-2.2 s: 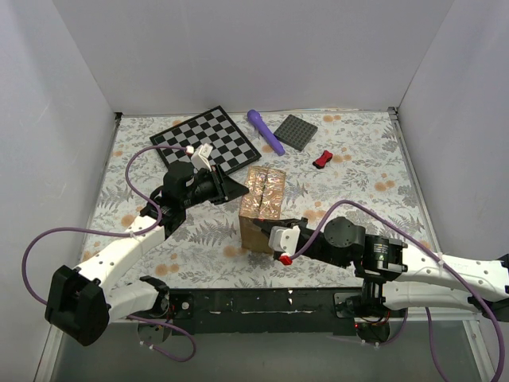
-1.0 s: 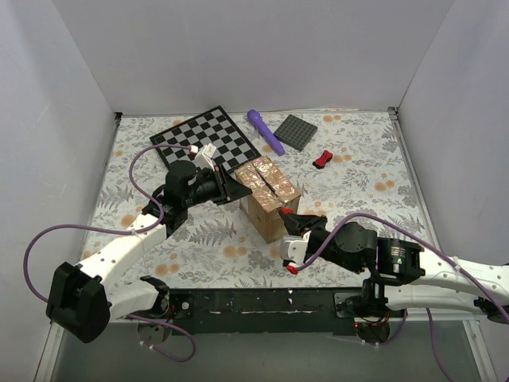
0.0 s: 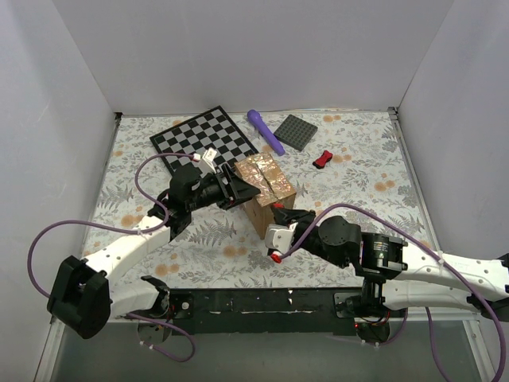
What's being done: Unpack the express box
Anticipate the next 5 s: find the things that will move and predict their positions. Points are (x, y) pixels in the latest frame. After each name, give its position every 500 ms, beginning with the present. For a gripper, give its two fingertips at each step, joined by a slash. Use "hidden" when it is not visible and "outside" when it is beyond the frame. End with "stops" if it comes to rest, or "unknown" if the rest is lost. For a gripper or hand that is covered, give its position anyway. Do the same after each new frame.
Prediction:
taped cardboard box: (266, 195) (274, 193) (280, 194) stops
red and black box cutter: (288, 213) (284, 214) (284, 214) (282, 213) (284, 214) (285, 215) (289, 216) (295, 217) (301, 219) (304, 217) (299, 216)
robot's left gripper: (252, 197)/(260, 191) (257, 189)/(258, 189) (261, 188)/(263, 188) (263, 189)/(264, 188) (263, 188)/(264, 188) (263, 189)/(265, 188) (264, 190)/(265, 189) (262, 190)/(264, 189) (263, 192)/(264, 191) (263, 193)/(264, 193) (258, 194)/(266, 189)
robot's right gripper: (273, 216)/(274, 210) (269, 216)/(270, 210) (269, 217)/(270, 211) (266, 216)/(267, 210) (271, 217)/(272, 211) (269, 218)/(270, 212) (274, 219)/(275, 214) (281, 221)/(282, 215) (288, 221)/(289, 215) (299, 217)/(300, 211) (303, 216)/(304, 211)

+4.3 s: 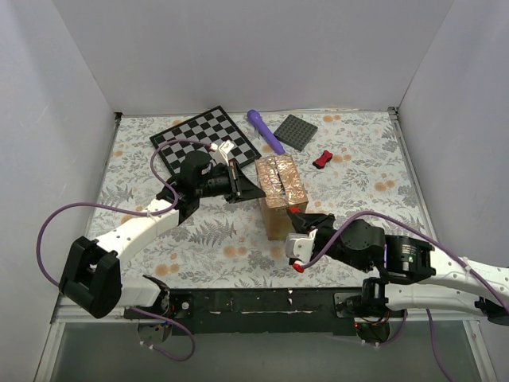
red and black box cutter: (305, 218) (301, 216) (296, 215) (293, 214) stops
robot's right gripper: (293, 220)/(294, 214) (305, 216)/(307, 210) (289, 217)/(290, 211) (278, 217)/(279, 211) (278, 216)/(279, 211) (270, 214)/(271, 209) (272, 218)/(273, 212) stops

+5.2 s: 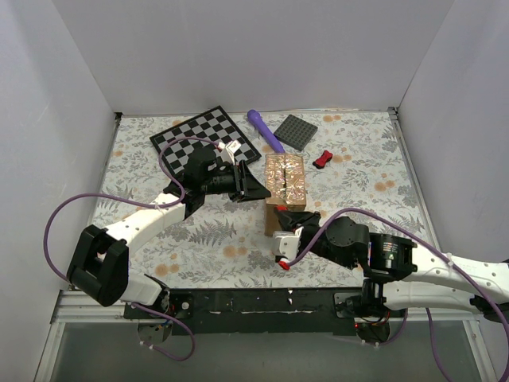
red and black box cutter: (293, 215) (304, 214) (307, 214) (306, 194) (316, 183) (331, 189) (346, 196) hidden hidden hidden hidden
robot's left gripper: (266, 196)/(271, 194) (268, 197)/(269, 197) (263, 196)/(267, 193) (251, 191)/(258, 186) (246, 189)/(254, 184) (241, 199)/(249, 193) (238, 207)/(247, 201) (237, 210)/(246, 203) stops
robot's right gripper: (279, 218)/(280, 212) (291, 216)/(292, 210) (295, 216)/(295, 210) (285, 204)/(288, 198) (341, 146)/(347, 144) (349, 176)/(354, 177) (346, 191)/(350, 191) (346, 187)/(351, 186) (330, 182)/(338, 179) (328, 185)/(342, 181) (325, 178)/(344, 176)

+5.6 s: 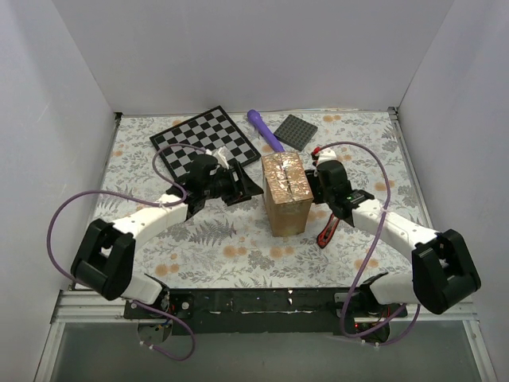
taped cardboard box: (287, 193) (278, 200) (272, 207) (274, 207) (276, 207) stops
robot's left gripper: (251, 197)/(263, 191) (248, 199)/(261, 194) (235, 206)/(252, 200) (227, 174)/(248, 166) (240, 185)/(258, 179) (242, 191)/(260, 186) (245, 192)/(262, 187) (247, 194)/(264, 189) (248, 192)/(266, 187) (252, 193)/(268, 188) (254, 198)/(269, 193)
robot's right gripper: (305, 191)/(317, 189) (294, 198)/(306, 196) (292, 205)/(308, 203) (284, 155)/(308, 152) (264, 181)/(291, 171) (272, 190)/(299, 179) (279, 190)/(296, 183) (288, 184)/(291, 183) (274, 189)/(301, 178) (274, 197)/(299, 184) (282, 196)/(297, 187)

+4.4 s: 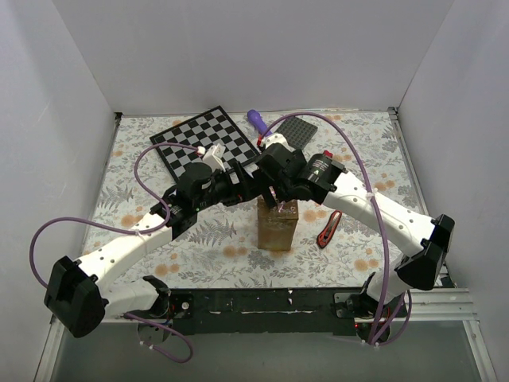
robot's left gripper: (250, 192)/(267, 188) (253, 199)/(269, 194) (256, 197)/(269, 193) (260, 195)/(269, 193) (263, 192)/(266, 191) (254, 193)/(270, 190) (257, 183)/(275, 181) (268, 185)/(288, 186) (265, 187)/(287, 189) (263, 185)/(280, 187) (258, 181)/(276, 183)
robot's right gripper: (273, 196)/(298, 183) (280, 197)/(299, 186) (284, 193)/(290, 189) (286, 190)/(286, 190) (288, 189)/(288, 189) (284, 189)/(294, 183) (292, 188)/(303, 183) (295, 192)/(307, 187) (292, 192)/(304, 187) (288, 190)/(300, 185) (285, 189)/(297, 184)

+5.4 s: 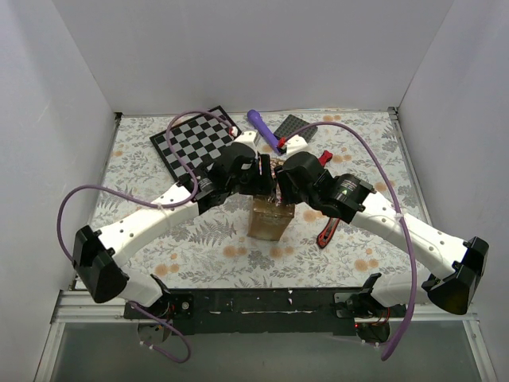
taped cardboard box: (272, 199) (264, 196) (258, 193) stops
robot's left gripper: (256, 181)/(274, 182) (250, 148)/(265, 146) (246, 153)/(274, 154) (237, 157)/(269, 162) (239, 162)/(266, 169) (236, 161)/(260, 168) (241, 164)/(258, 169) (242, 163)/(258, 168) (244, 160)/(258, 164) (249, 154)/(251, 155) (229, 156)/(231, 156)
robot's right gripper: (284, 189)/(296, 184) (284, 190)/(297, 185) (284, 184)/(299, 178) (291, 177)/(307, 173) (285, 179)/(301, 175) (276, 182)/(292, 179) (272, 186)/(287, 183) stops

